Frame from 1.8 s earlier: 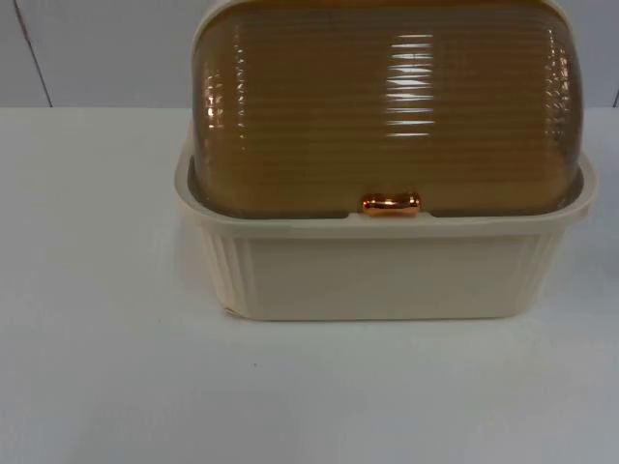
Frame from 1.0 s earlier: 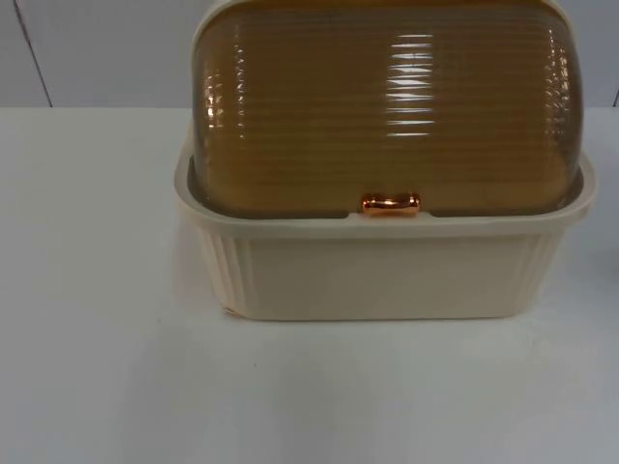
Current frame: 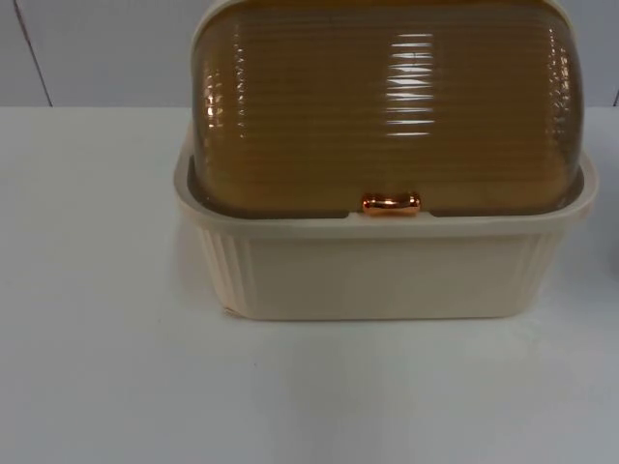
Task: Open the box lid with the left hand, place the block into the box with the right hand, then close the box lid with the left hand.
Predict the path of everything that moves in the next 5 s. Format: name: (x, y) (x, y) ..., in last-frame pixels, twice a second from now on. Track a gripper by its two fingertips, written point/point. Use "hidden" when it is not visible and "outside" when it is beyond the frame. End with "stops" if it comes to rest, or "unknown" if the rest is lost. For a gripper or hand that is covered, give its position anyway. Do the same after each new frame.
translucent amber box lid: (388, 108) (388, 108) (388, 108) (388, 108) (388, 108) (388, 108) (388, 108) (388, 104) (389, 74) (386, 32) (385, 39)
left gripper: outside outside (285, 155)/(237, 5) (368, 246)/(392, 63) (372, 229)/(381, 131) (379, 215)/(378, 188) (390, 216)/(389, 195) (389, 203)/(388, 184) (397, 138)/(396, 119) (392, 21)/(389, 5) (379, 8)/(376, 0)

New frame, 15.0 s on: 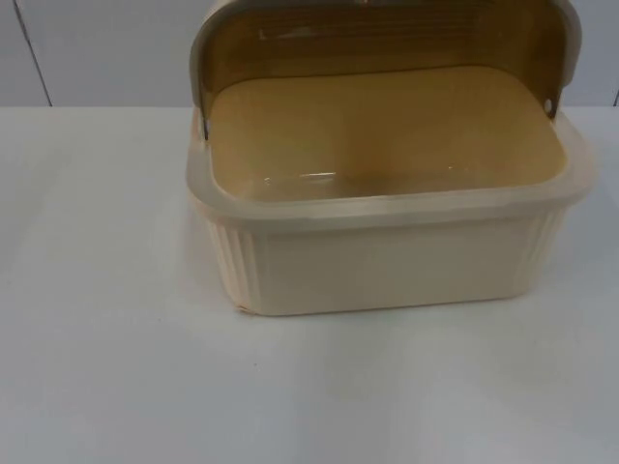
red block: hidden (477, 33) (463, 98) (483, 119) (474, 117) (481, 197) (475, 196) stops
right gripper: outside (462, 34)/(468, 19) (440, 97)/(449, 79) (452, 115)/(459, 98) (448, 117)/(456, 100) (457, 124)/(427, 130) outside outside outside outside outside

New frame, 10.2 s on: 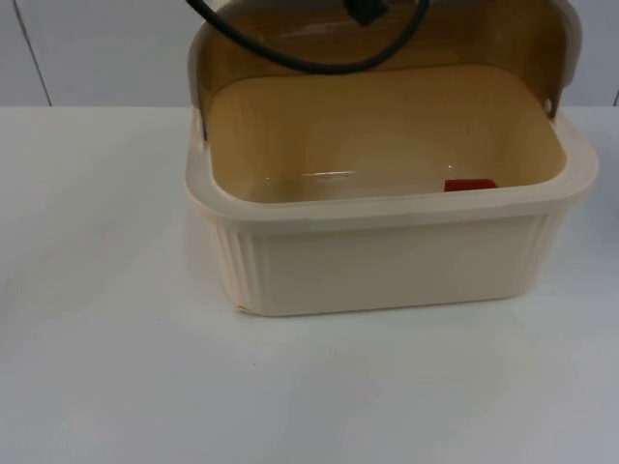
translucent amber box lid: (385, 40) (386, 37) (388, 33) (391, 48) (391, 71) (391, 93) (391, 102) stops
left gripper: (369, 14)/(360, 0) (366, 15)/(356, 0) (389, 21)/(377, 2) (412, 64)/(404, 43) (367, 44)/(356, 25) (323, 24)/(308, 7) outside outside outside outside outside

